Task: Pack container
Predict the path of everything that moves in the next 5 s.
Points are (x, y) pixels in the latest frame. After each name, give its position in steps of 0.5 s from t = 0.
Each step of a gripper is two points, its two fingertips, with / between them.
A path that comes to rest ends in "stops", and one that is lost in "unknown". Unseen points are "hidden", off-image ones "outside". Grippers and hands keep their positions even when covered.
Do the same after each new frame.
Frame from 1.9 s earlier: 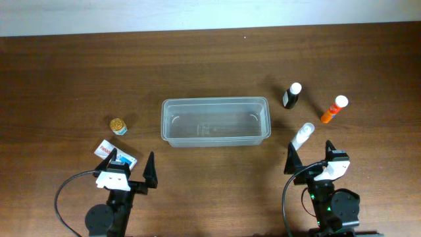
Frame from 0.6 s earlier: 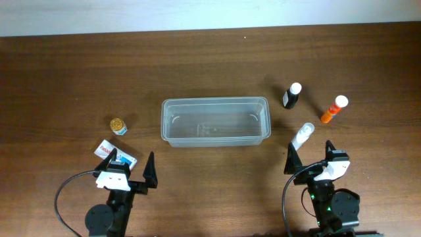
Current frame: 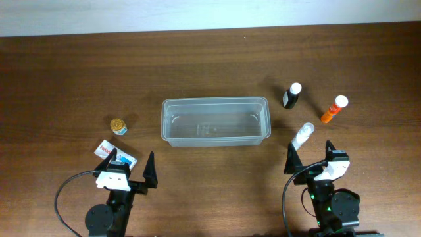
robot's right gripper: (292, 144)/(324, 143) (291, 143)/(323, 141) (291, 137)/(324, 129) (287, 109)/(322, 110) (286, 116)/(319, 128) (291, 116)/(322, 133) (289, 122)/(319, 139) (291, 126)/(320, 140) (291, 127)/(320, 141) (296, 132)/(311, 139) (298, 133)/(307, 137)

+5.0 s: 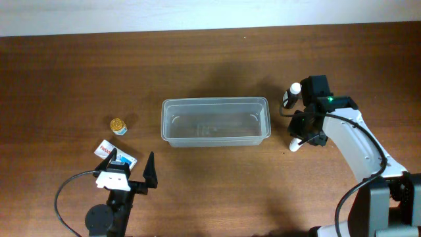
white bottle with clear cap: (302, 136) (304, 139) (300, 109) (263, 101) (258, 104) (253, 111) (252, 115) stops
robot's right gripper: (298, 133)/(307, 137) (300, 136)/(307, 138) (297, 104)/(304, 105) (258, 99)/(265, 97) (252, 100)/(259, 99) (248, 108)/(255, 107) (245, 109)/(252, 109) (246, 113)/(253, 113) stops

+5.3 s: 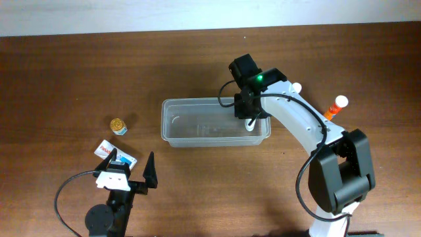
dark bottle with white cap: (292, 95) (292, 95) (292, 95) (292, 95) (292, 95) (292, 95) (292, 95) (292, 94) (287, 72) (252, 68) (232, 88)
robot's right gripper: (246, 113)/(255, 113) (246, 115)/(258, 115) (243, 96)/(262, 96) (283, 65)/(318, 71) (281, 80)/(312, 81) (280, 92)/(302, 91) (285, 93)/(300, 93) (289, 97)/(295, 97) (292, 72)/(298, 72) (245, 67)/(252, 66) (229, 95)/(236, 94)

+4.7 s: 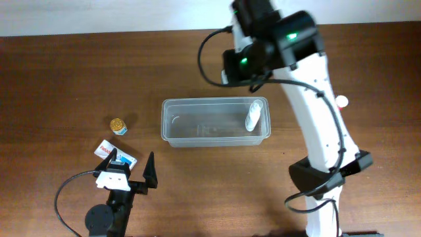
dark bottle with white cap: (231, 72) (234, 99) (235, 109) (235, 110) (236, 112) stops
robot's right gripper: (230, 77)/(237, 76) (230, 101)/(236, 100) (231, 111)/(237, 110) (231, 110)/(237, 109) (232, 113)/(238, 113) (231, 116)/(237, 116) (231, 117)/(237, 116) (231, 118)/(237, 118) (230, 118)/(238, 118) (230, 118)/(241, 117) (233, 116)/(245, 115)

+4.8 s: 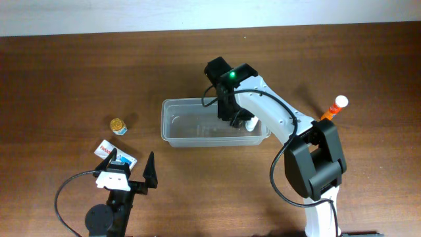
robot's right gripper: (233, 116)/(244, 116) (232, 116)/(245, 115) (232, 116)/(245, 115) (230, 106)/(244, 104) (234, 107)/(247, 104) (234, 106)/(247, 103) (232, 93)/(246, 88) (275, 59)/(297, 60) (332, 75)/(358, 84) (346, 85)/(372, 95) (334, 92)/(361, 99)

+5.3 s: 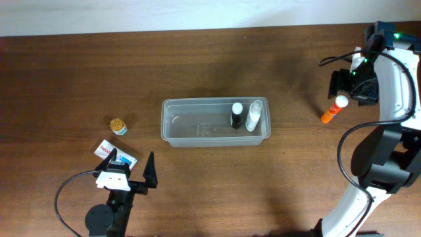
orange tube with white cap: (334, 109) (334, 109) (334, 109) (333, 108) (329, 104) (317, 89) (293, 84) (259, 96) (252, 117) (251, 119) (252, 124)
robot's right gripper: (329, 97)/(355, 104) (327, 99)/(348, 103) (331, 101)/(342, 103) (332, 102)/(339, 103) (323, 102)/(331, 103) (318, 76)/(326, 77) (290, 74)/(299, 73) (252, 89)/(260, 86) (246, 108)/(254, 106) (247, 110)/(255, 109) (249, 115)/(257, 114)

